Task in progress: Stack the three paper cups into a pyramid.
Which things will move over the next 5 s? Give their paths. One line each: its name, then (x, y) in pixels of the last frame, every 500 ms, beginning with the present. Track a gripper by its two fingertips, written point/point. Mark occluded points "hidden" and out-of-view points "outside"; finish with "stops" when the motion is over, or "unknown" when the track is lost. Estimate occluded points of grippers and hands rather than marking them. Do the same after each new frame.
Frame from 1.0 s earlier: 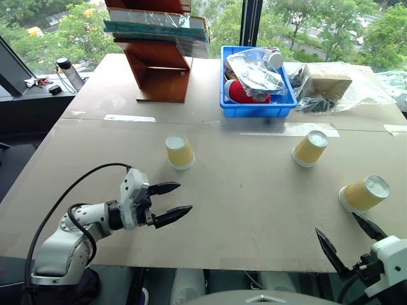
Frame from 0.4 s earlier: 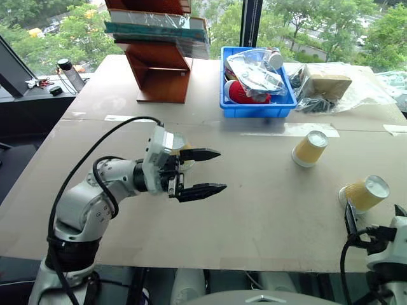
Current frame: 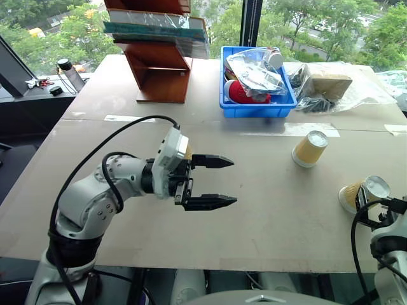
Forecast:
yellow paper cup: (364, 194) (365, 195) (323, 191) (263, 185) (244, 182) (225, 177) stops
left gripper: (235, 164)/(237, 200) (227, 186)/(231, 230) (212, 185)/(216, 224) (192, 179)/(197, 209) (185, 188)/(190, 219) (184, 189)/(189, 221) (180, 186)/(186, 218) (177, 183)/(183, 216) (192, 158)/(198, 192) (194, 160)/(199, 194) (191, 165)/(196, 198)
right gripper: (361, 185)/(390, 194) (358, 185)/(384, 189) (317, 186)/(338, 181) (256, 187)/(273, 170) (240, 184)/(254, 165) (221, 179)/(232, 158) (228, 172)/(240, 145) (234, 165)/(248, 131) (302, 146)/(330, 133) (301, 145)/(327, 137) (303, 145)/(323, 138)

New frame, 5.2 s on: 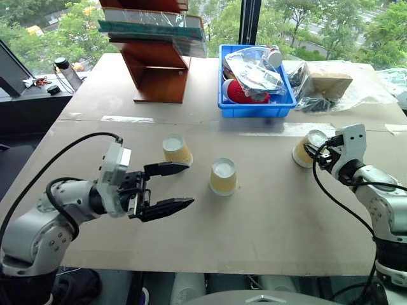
yellow paper cup: (310, 149) (262, 181) (256, 184) (254, 183) (253, 182) (254, 183) stops
yellow paper cup: (179, 152) (179, 152) (179, 152) (179, 152) (179, 152) (180, 152) (183, 150) (183, 149) (197, 141) (224, 134) (236, 145)
left gripper: (189, 166)/(195, 200) (178, 178)/(183, 209) (177, 177)/(182, 208) (177, 176)/(182, 207) (176, 175)/(182, 205) (176, 163)/(185, 189) (175, 145)/(188, 165) (175, 139)/(189, 154) (190, 132)/(200, 146) (218, 123)/(224, 143) (230, 133)/(235, 156)
right gripper: (304, 145)/(323, 139) (256, 182)/(272, 165) (250, 186)/(266, 169) (246, 189)/(263, 167) (243, 194)/(261, 166) (256, 202)/(272, 169) (274, 214)/(289, 174) (280, 220)/(296, 178) (280, 221)/(296, 180) (287, 221)/(304, 181) (303, 218)/(319, 178)

